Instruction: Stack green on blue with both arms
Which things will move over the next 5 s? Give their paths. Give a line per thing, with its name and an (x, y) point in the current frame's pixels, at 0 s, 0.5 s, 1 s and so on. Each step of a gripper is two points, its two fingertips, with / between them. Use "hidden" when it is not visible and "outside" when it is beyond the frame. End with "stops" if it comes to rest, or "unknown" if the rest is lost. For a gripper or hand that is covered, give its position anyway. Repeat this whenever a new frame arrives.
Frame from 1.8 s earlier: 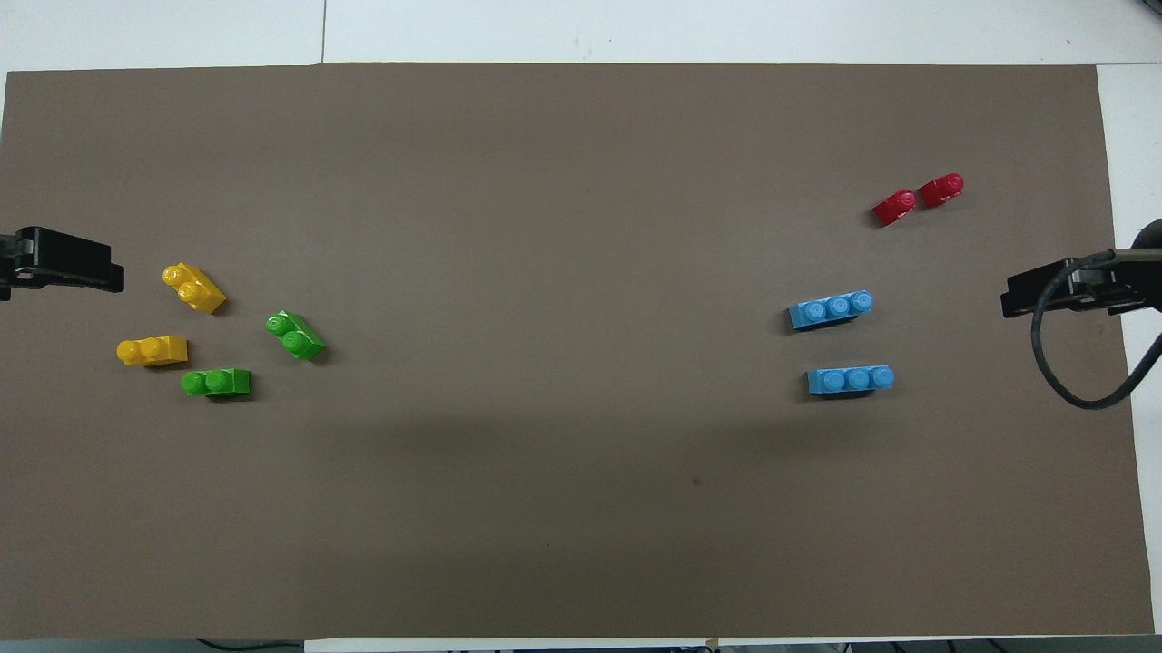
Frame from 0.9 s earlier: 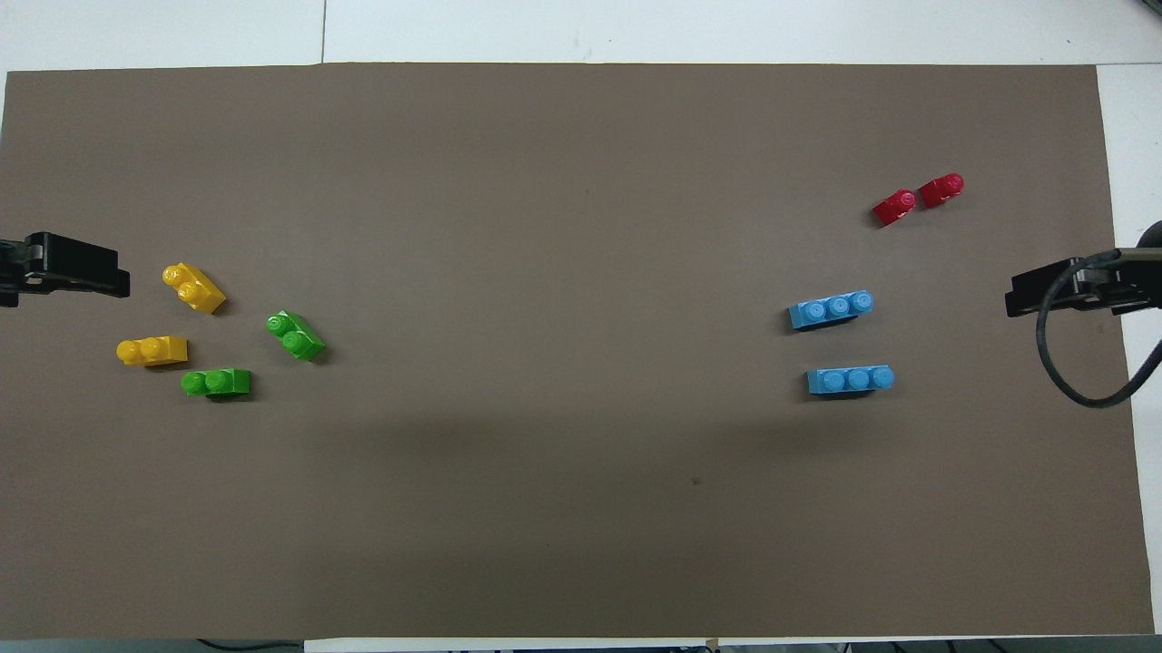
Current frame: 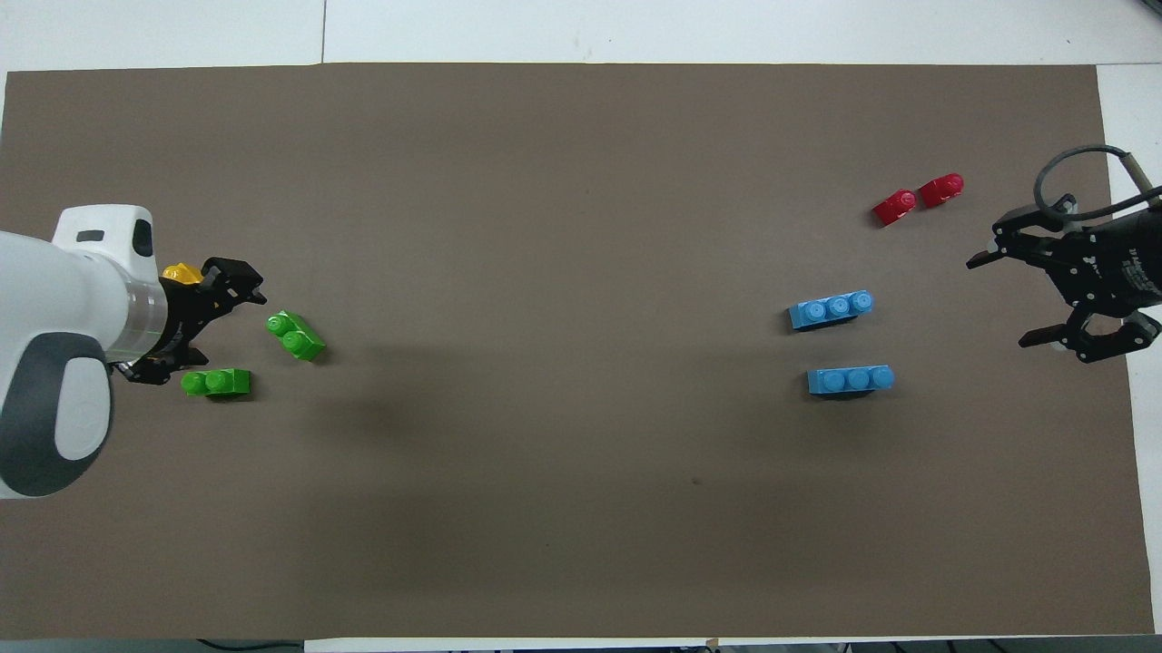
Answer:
green brick: (296, 336) (296, 336) (296, 336) (296, 336) (300, 334) (275, 310) (294, 288) (327, 274) (368, 298) (420, 318) (474, 338)
long blue brick: (830, 310) (830, 310) (830, 310) (830, 310) (830, 310) (830, 310) (825, 305) (814, 295) (678, 299) (623, 310) (585, 322)
robot's left gripper: (253, 295)/(199, 351) (289, 296)/(244, 350) (292, 291)/(251, 344) (303, 292)/(266, 344) (295, 308)/(281, 327) (274, 289)/(260, 308) (279, 252)/(267, 279) (313, 255)/(307, 286) (352, 278)/(345, 309) (384, 292)/(377, 323) (454, 319)/(448, 348)
robot's right gripper: (1023, 336)/(974, 264) (949, 307)/(924, 235) (888, 301)/(869, 235) (871, 318)/(851, 254) (863, 331)/(843, 270) (857, 330)/(840, 270) (848, 321)/(836, 283) (828, 300)/(820, 277) (696, 311)/(691, 285) (623, 321)/(623, 295) (600, 335)/(601, 312)

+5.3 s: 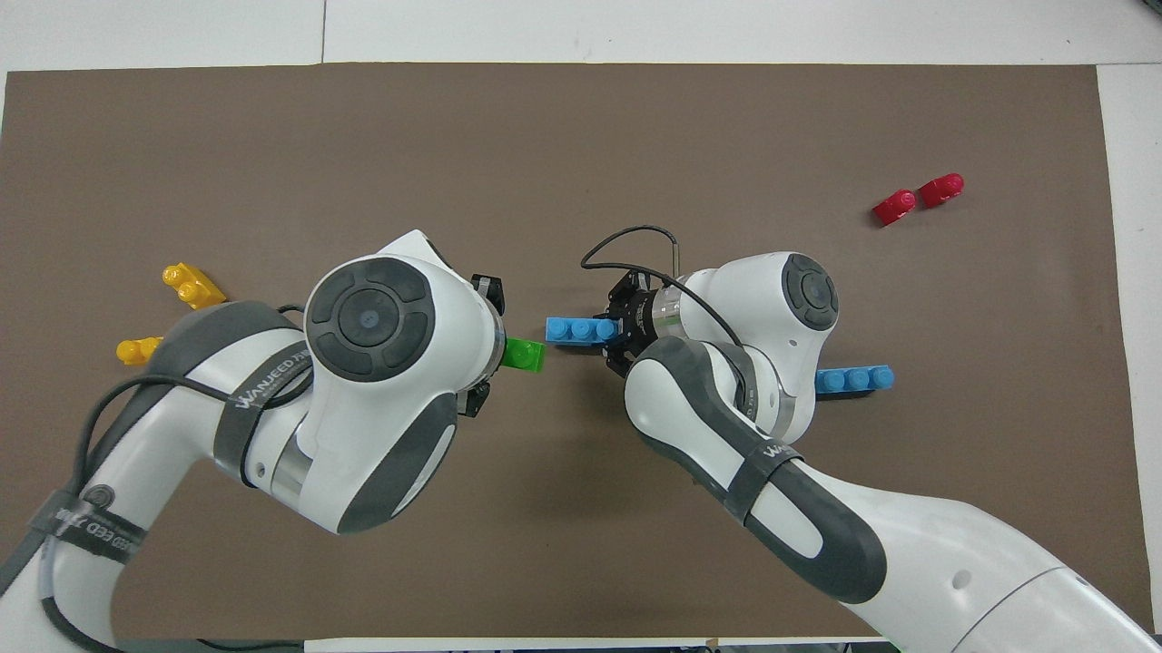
green brick: (516, 352) (538, 354) (553, 353) hidden hidden hidden hidden hidden hidden (559, 357) (559, 357)
long blue brick: (583, 332) (581, 342) (576, 351) stops
robot's left gripper: (500, 332)/(496, 360) (527, 328)/(524, 354) (535, 332)/(533, 357) (543, 338)/(540, 363) (540, 339)/(538, 363) (539, 341)/(537, 364) (539, 340)/(537, 365) (541, 320)/(536, 385) (541, 320)/(536, 386) (416, 234)/(408, 311) (415, 241)/(406, 318)
robot's right gripper: (598, 346)/(599, 322) (590, 361)/(589, 337) (592, 363)/(590, 339) (589, 367)/(586, 344) (589, 367)/(587, 344) (589, 368)/(587, 344) (589, 367)/(587, 344) (597, 387)/(590, 331) (637, 369)/(627, 308) (764, 329)/(730, 267) (913, 290)/(840, 252)

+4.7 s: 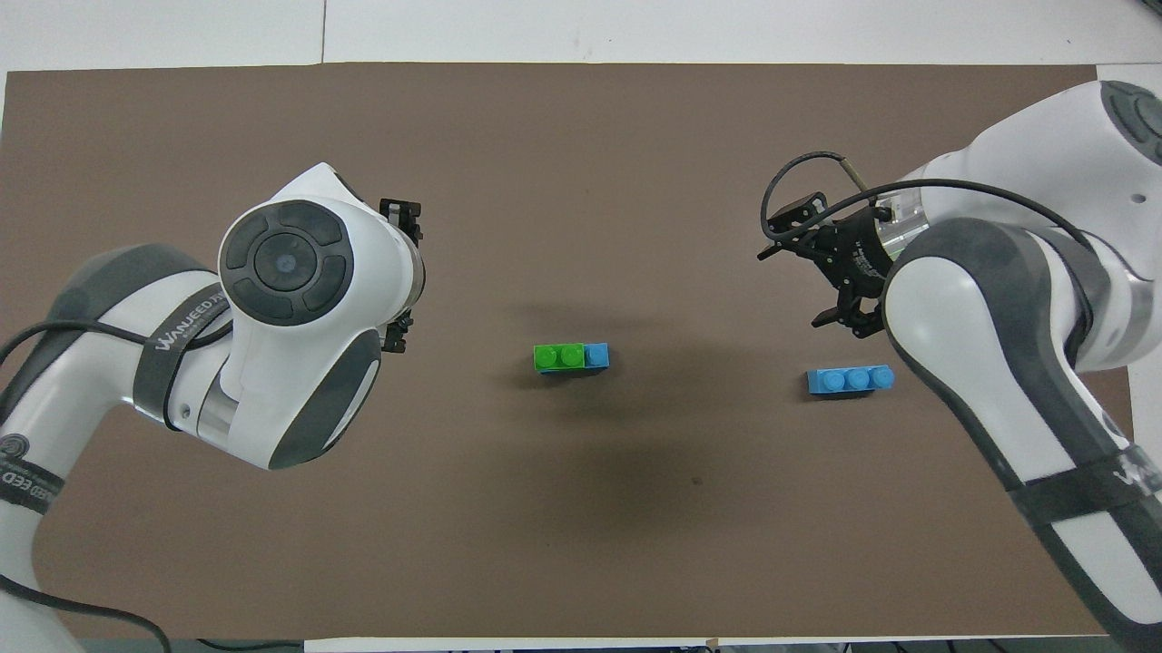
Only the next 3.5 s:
robot's left gripper: (411, 235)/(403, 314) (404, 236)/(396, 314) (332, 229)/(310, 311) (212, 251)/(144, 315) (116, 284)/(20, 313) (98, 280)/outside (121, 280)/(16, 299) (118, 295)/(13, 314)
robot's right gripper: (813, 316)/(765, 256) (964, 287)/(882, 260) (1057, 307)/(956, 304) (1077, 313)/(974, 308) (1087, 313)/(984, 307) (1097, 313)/(992, 307) stops

